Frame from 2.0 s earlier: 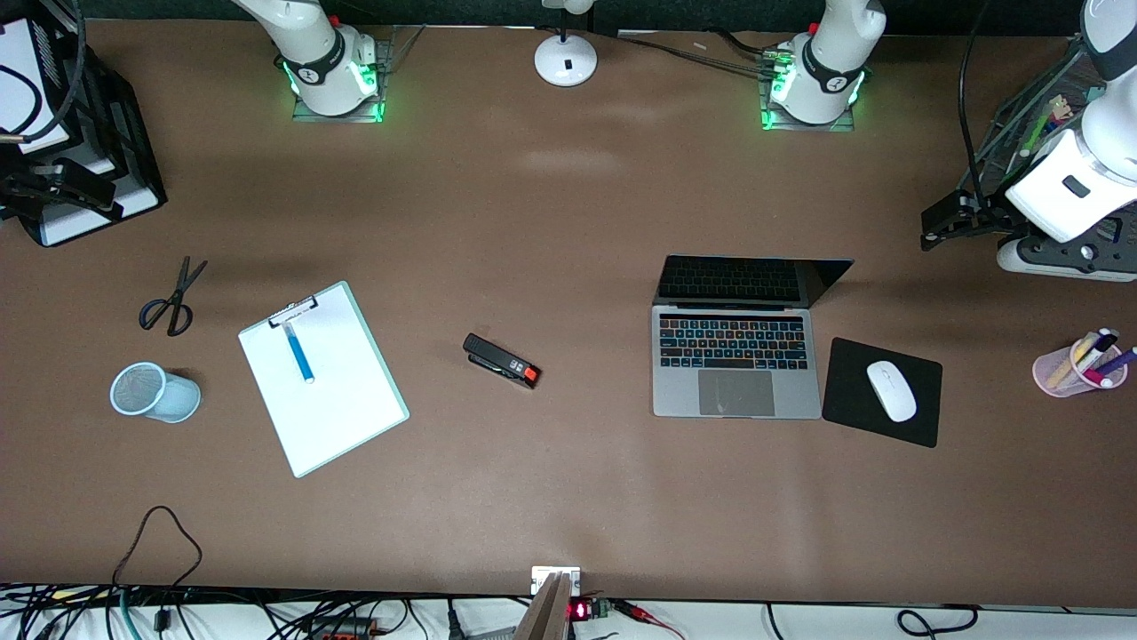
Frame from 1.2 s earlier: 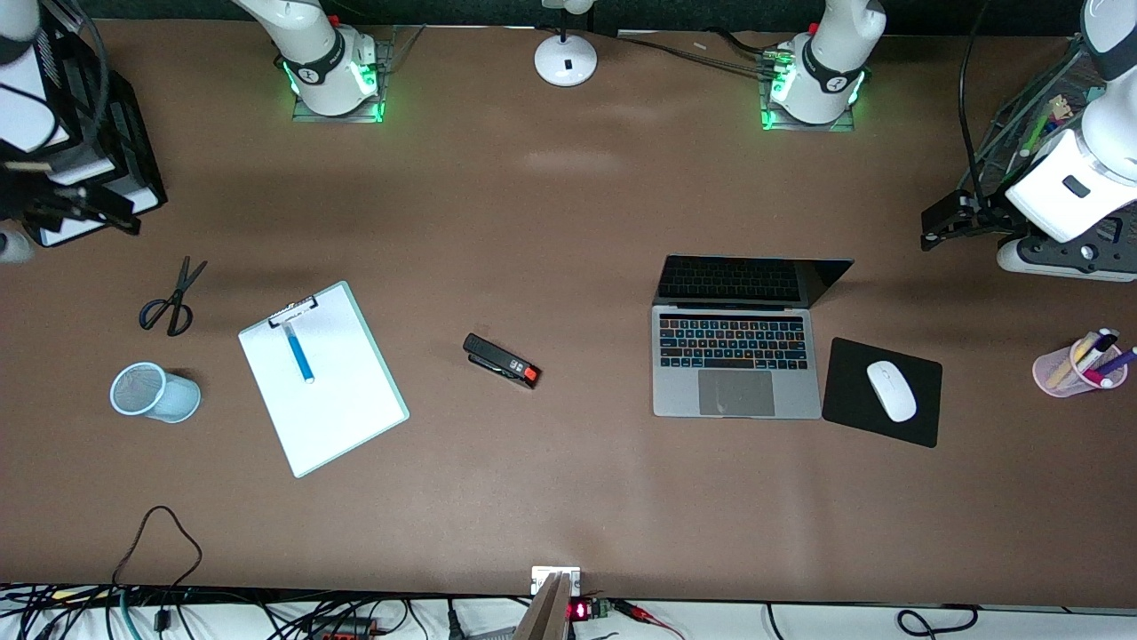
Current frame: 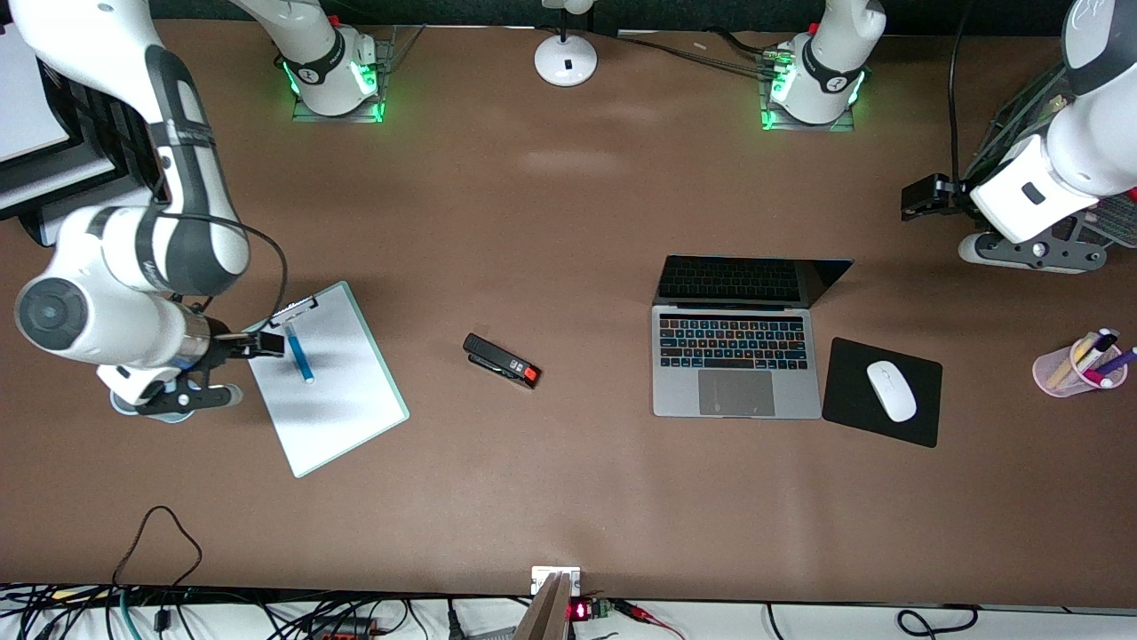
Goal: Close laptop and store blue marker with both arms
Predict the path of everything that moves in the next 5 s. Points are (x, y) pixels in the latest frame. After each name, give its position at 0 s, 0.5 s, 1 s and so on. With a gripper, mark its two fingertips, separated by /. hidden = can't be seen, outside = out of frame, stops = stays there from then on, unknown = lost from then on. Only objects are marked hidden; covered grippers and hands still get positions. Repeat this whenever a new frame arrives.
silver laptop: (737, 336) (737, 336) (737, 336) (737, 336) (737, 336) (737, 339) (737, 356) stops
robot's left gripper: (905, 215)/(973, 223) (891, 203)/(930, 209) (897, 191)/(897, 191) (798, 196)/(798, 196) (767, 233)/(768, 233) (758, 262)/(758, 262) (761, 297)/(761, 297) (758, 331)/(759, 331) (746, 360)/(746, 360) (731, 382)/(732, 382) (728, 388)/(728, 388)
robot's right gripper: (224, 358)/(277, 352) (244, 374)/(294, 362) (255, 371)/(302, 355) (259, 373)/(303, 353) (266, 379)/(303, 362) (276, 384)/(309, 368) (287, 382)/(314, 369) (292, 382)/(315, 370) stops

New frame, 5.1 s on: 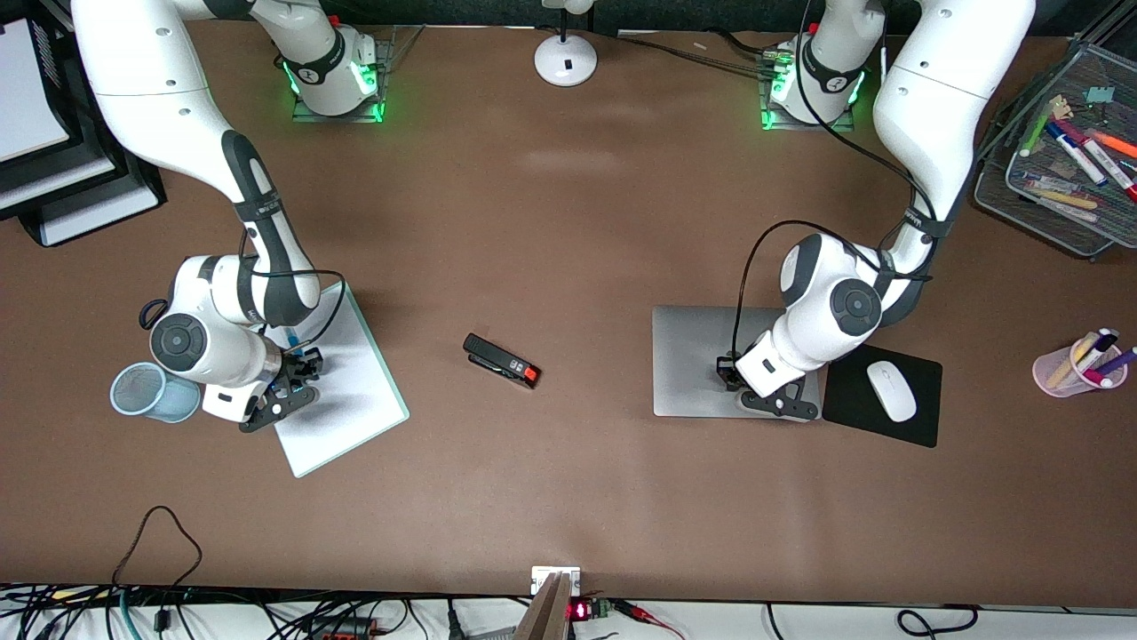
blue marker: (298, 352) (298, 352) (292, 359) (279, 382) (222, 374) (135, 352) (112, 339) (123, 338) (121, 347) stops
robot's left gripper: (728, 388)/(728, 388) (727, 390)/(727, 390) (728, 391)/(729, 391) (742, 390)/(742, 390) (786, 332)/(786, 332) (816, 254)/(846, 261) (843, 199)/(908, 210) (889, 160)/(963, 168) (952, 209)/(1032, 210) (941, 217)/(1017, 220) (940, 212)/(1015, 215)
robot's right gripper: (298, 383)/(313, 376) (302, 382)/(310, 378) (299, 388)/(307, 384) (285, 411)/(293, 403) (240, 387)/(246, 377) (164, 368)/(168, 358) (139, 350)/(142, 339) (158, 342)/(159, 332) (154, 359)/(155, 349) stops

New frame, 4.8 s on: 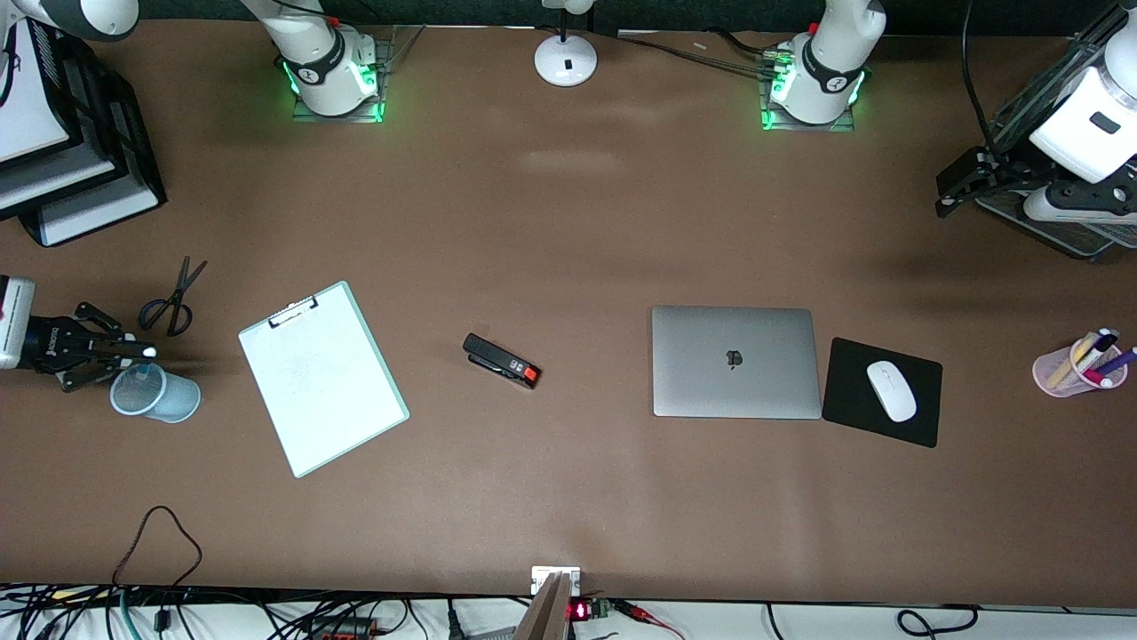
blue marker: (121, 350) (125, 353) (126, 357) (122, 363) (120, 371) (124, 374) (129, 375) (130, 375) (131, 375) (136, 381) (139, 386)
robot's right gripper: (155, 358)/(156, 349) (159, 359)/(160, 350) (162, 365)/(164, 356) (152, 369)/(154, 360) (151, 379)/(153, 370) (153, 382)/(156, 373) (159, 383)/(162, 374) (157, 382)/(160, 372) (162, 381)/(165, 371) (149, 391)/(162, 349) (113, 372)/(125, 318)

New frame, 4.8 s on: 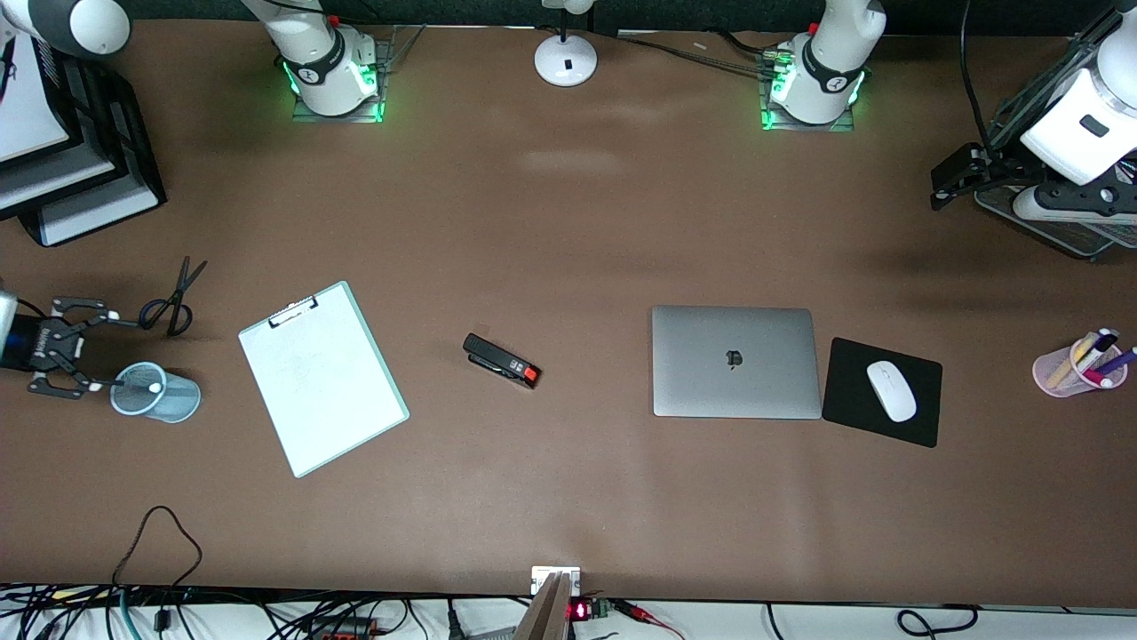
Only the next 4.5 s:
robot's right gripper: (129, 381)/(142, 328) (65, 348)/(78, 287) (75, 337)/(92, 272) (121, 301)/(159, 240) (147, 272)/(205, 237) (169, 292)/(230, 280) (100, 271)/(165, 273) (67, 239)/(135, 243) (76, 223)/(143, 227) (58, 215)/(127, 219)

